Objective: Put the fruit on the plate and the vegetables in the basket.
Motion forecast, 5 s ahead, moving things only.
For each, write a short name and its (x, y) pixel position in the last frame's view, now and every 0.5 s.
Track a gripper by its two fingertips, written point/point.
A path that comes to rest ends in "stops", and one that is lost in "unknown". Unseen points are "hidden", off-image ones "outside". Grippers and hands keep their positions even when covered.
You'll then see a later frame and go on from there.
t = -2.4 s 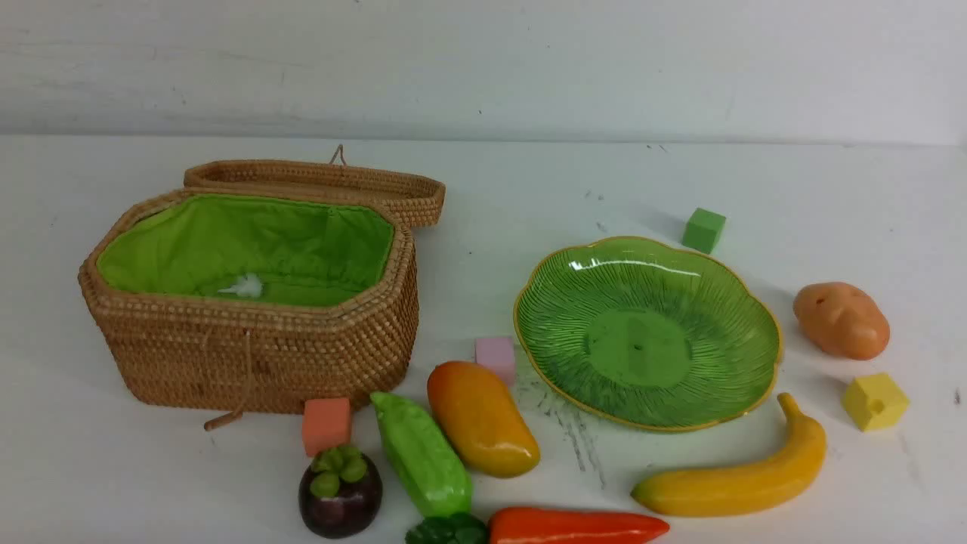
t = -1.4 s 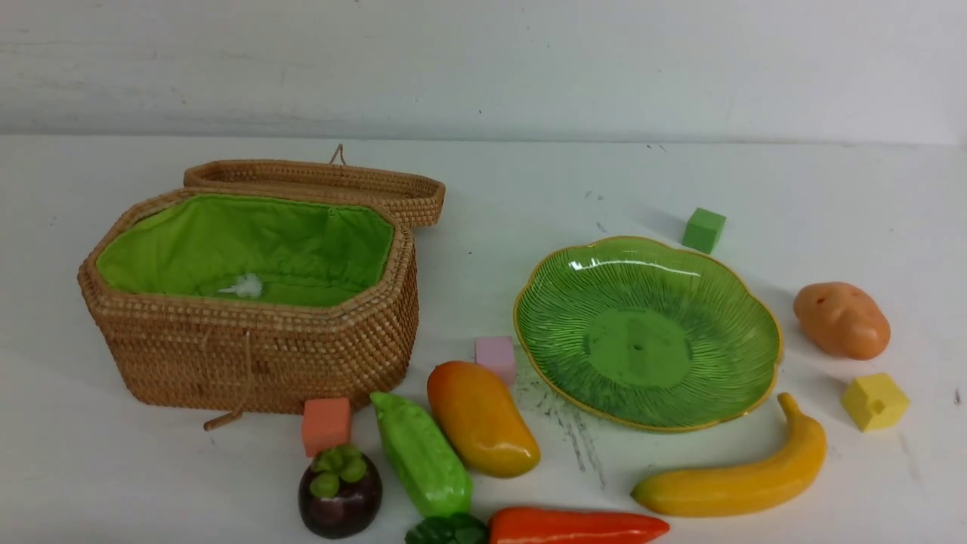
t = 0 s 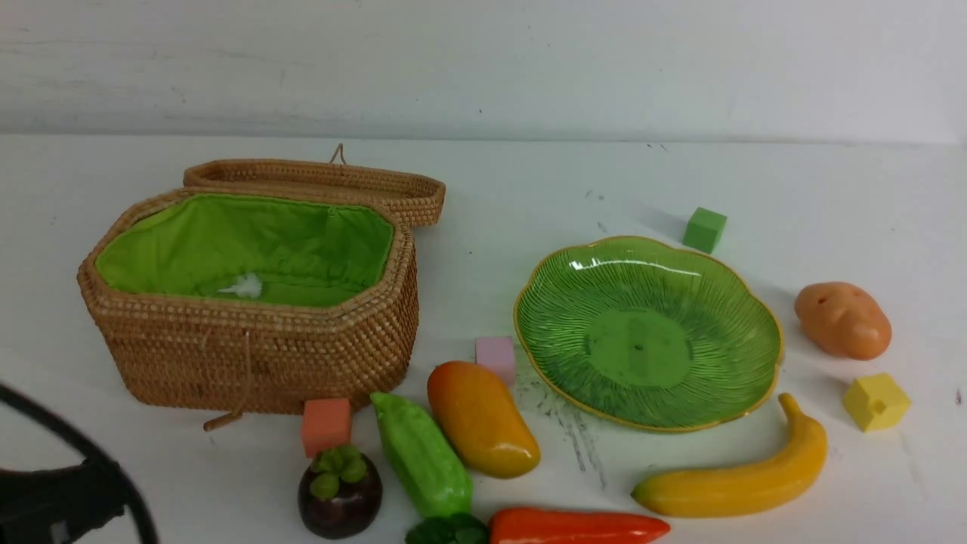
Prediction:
purple mangosteen: (340, 493) (340, 493) (340, 493) (340, 493) (335, 491) (317, 506) (417, 446) (632, 359) (672, 368) (717, 346) (698, 322)
robot's left gripper: (109, 488)/(109, 488) (202, 489)/(202, 489) (245, 482)/(245, 482) (282, 482)/(345, 493) (301, 473)/(378, 487) (300, 510)/(366, 523) (437, 397)/(507, 422) (675, 310)/(738, 336) (658, 334)/(722, 362) (622, 300)/(657, 312) (456, 342)/(456, 342)

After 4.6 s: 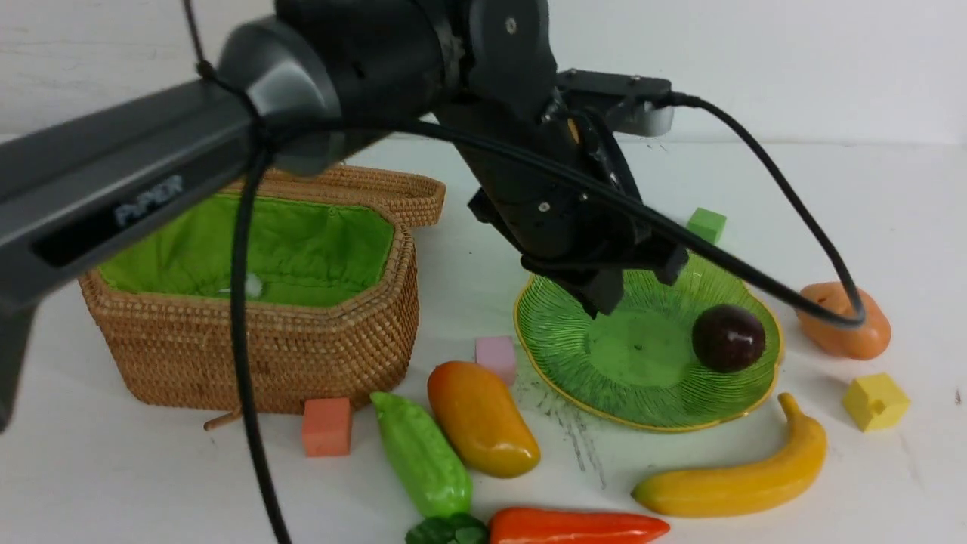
purple mangosteen: (728, 338) (691, 317) (689, 305) stops
green gourd: (423, 456) (423, 456) hidden hidden hidden (414, 453) (410, 459) (392, 426) (284, 303) (229, 243) (254, 275)
robot's left gripper: (606, 301)/(612, 303) (417, 411)/(417, 411) (419, 500)/(463, 504) (399, 466)/(472, 462) (399, 461)/(468, 458) (401, 473)/(459, 472) (391, 500)/(451, 505) (373, 441)/(441, 458) (215, 229)/(271, 274) (180, 220)/(222, 266) (166, 198)/(219, 253)

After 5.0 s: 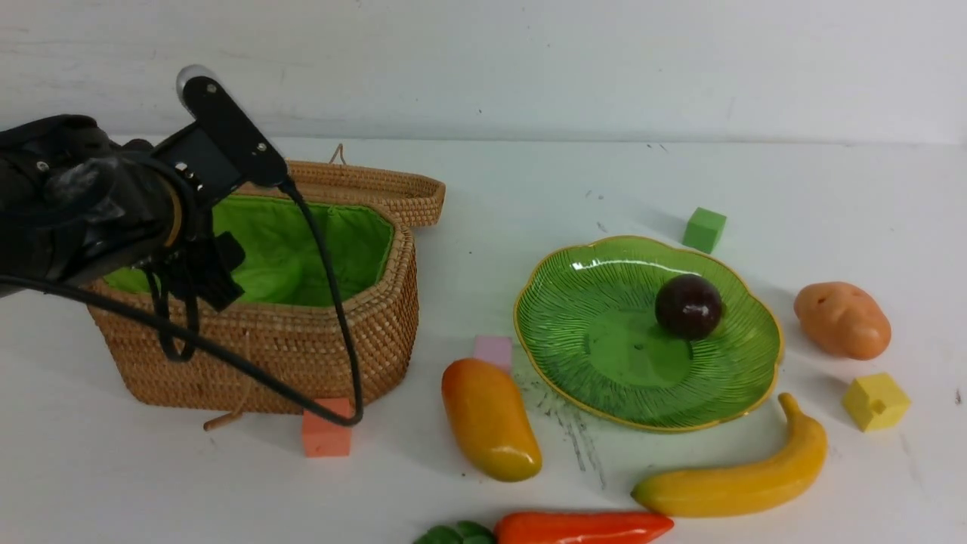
orange mango: (491, 420) (486, 422) (486, 422) (486, 422) (486, 422) (486, 425) (486, 423) (529, 385) (689, 287) (641, 284) (623, 281)
robot's left gripper: (166, 198)/(219, 253) (296, 306)/(320, 312) (460, 468)/(521, 477) (466, 433)/(556, 433) (446, 412)/(526, 410) (460, 434)/(534, 434) (453, 441)/(521, 443) (487, 372)/(565, 392) (643, 293)/(705, 338) (602, 297)/(661, 329) (594, 293)/(659, 328)

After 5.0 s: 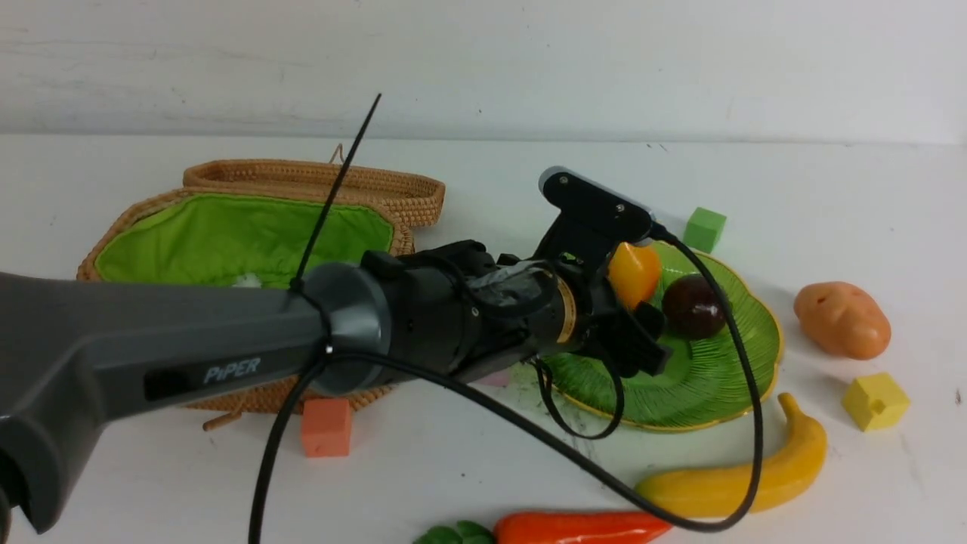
purple mangosteen: (695, 307) (721, 345) (715, 337) (715, 337) hidden hidden hidden hidden hidden (715, 337) hidden
orange mango: (623, 281) (607, 289) stops
carrot with green leaves: (547, 532) (547, 532) (547, 532) (547, 532) (547, 532) (547, 532) (553, 533) (542, 452) (389, 279) (229, 159) (221, 193)
robot's left gripper: (594, 293)/(659, 328) (499, 215)/(502, 216) (169, 267)/(169, 267) (60, 399)/(60, 399) (63, 428)/(63, 428) (63, 436)/(63, 436) (63, 447)/(64, 448) (61, 445)/(63, 447) outside outside outside
robot's right gripper: outside outside outside (688, 496)/(700, 472) outside/(577, 500) outside/(557, 515) outside/(559, 533) (545, 497)/(558, 445) (404, 281)/(434, 237) (204, 193)/(232, 152) (222, 224)/(252, 173)

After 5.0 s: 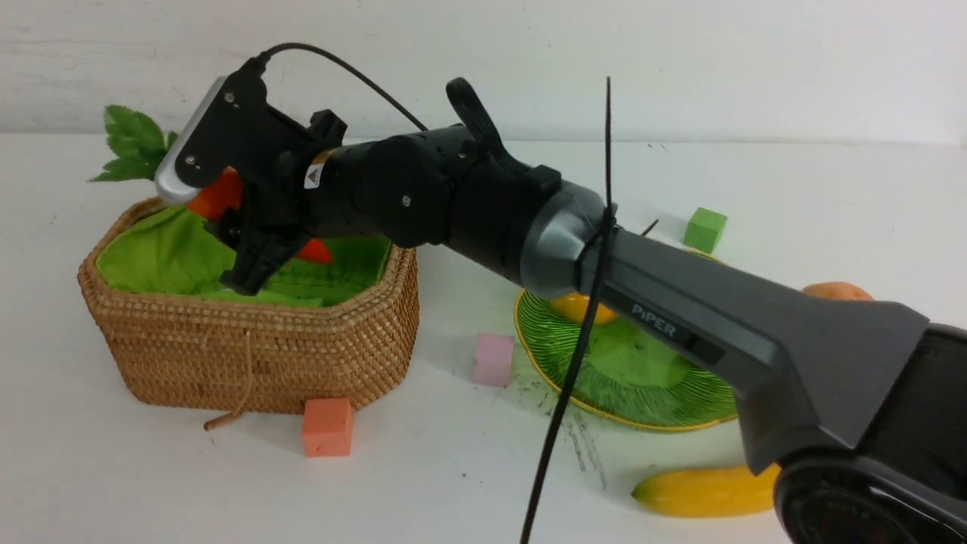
carrot with green leaves: (221, 193) (251, 301) stops
yellow banana: (745, 474) (745, 474) (745, 474) (745, 474) (745, 474) (748, 474) (765, 487) (770, 468) (682, 278) (646, 305) (625, 345)
robot's left gripper: outside outside outside (48, 441)/(53, 446) (57, 461)/(63, 467) (59, 463)/(64, 470) (59, 464)/(65, 471) (54, 429)/(61, 437) outside stops
robot's right gripper: (222, 224)/(252, 173) (244, 194)/(285, 144) (516, 142)/(517, 141) (817, 479)/(822, 461) (767, 514)/(770, 451) (748, 518)/(744, 460) (752, 529)/(748, 490) (759, 527)/(767, 488) (624, 272)/(652, 255) (597, 318)/(626, 306) (599, 321)/(637, 302)

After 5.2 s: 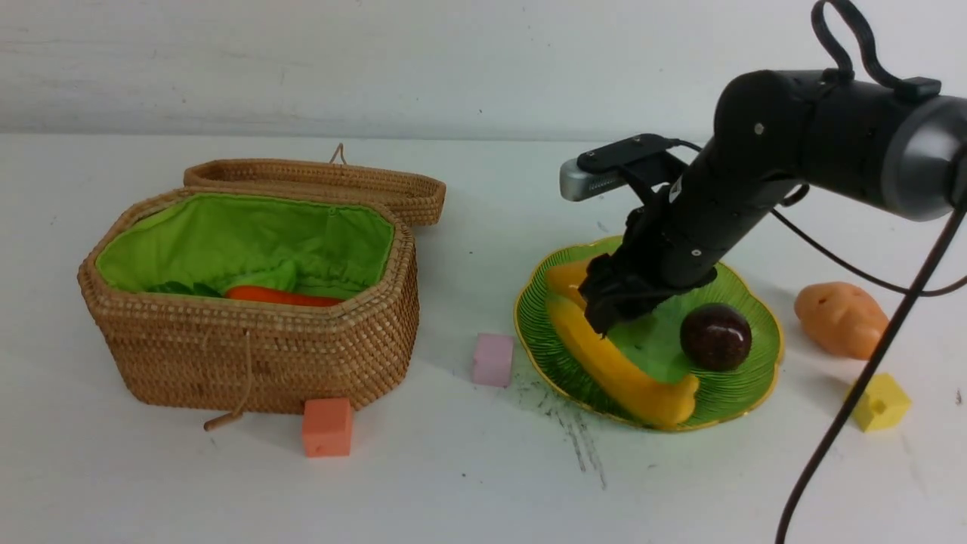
robot's left gripper: outside outside outside outside/(11, 317) (16, 329)/(28, 335) (80, 417)/(87, 431) (73, 402)/(102, 461) (85, 436)/(95, 458) (90, 453)/(90, 453) stops
robot's right gripper: (597, 321)/(640, 299) (668, 231)/(685, 226) (684, 256)/(687, 256) (695, 254)/(698, 254) (749, 238)/(753, 238) (871, 245)/(909, 248) (813, 293)/(888, 293) (807, 303)/(878, 299) (801, 308)/(868, 303) stops

